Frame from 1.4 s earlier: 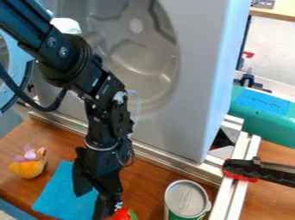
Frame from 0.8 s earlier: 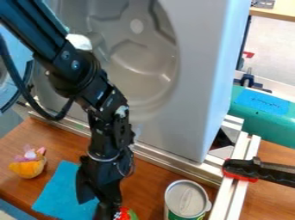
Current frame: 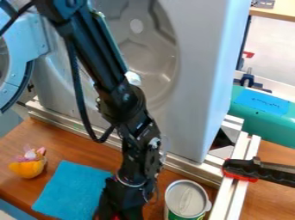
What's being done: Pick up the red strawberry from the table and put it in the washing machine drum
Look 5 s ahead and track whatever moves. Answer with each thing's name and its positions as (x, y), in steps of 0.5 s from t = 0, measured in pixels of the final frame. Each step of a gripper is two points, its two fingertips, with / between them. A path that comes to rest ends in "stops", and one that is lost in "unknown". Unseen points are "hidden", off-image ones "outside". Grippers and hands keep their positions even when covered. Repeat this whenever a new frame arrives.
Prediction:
red strawberry: (124, 217) (124, 217) (124, 217) (85, 164) (69, 108) (97, 97) (126, 86) (132, 79) (125, 79) (123, 81) (122, 81)
black robot gripper: (104, 218)/(130, 218) (107, 218)/(132, 218) (110, 218)/(133, 218) (73, 168)/(99, 177) (55, 112)/(85, 119) (84, 101)/(112, 106) (112, 91)/(139, 94) (119, 85)/(144, 87) (112, 84)/(137, 87) (96, 105)/(125, 108) (73, 135)/(106, 140)

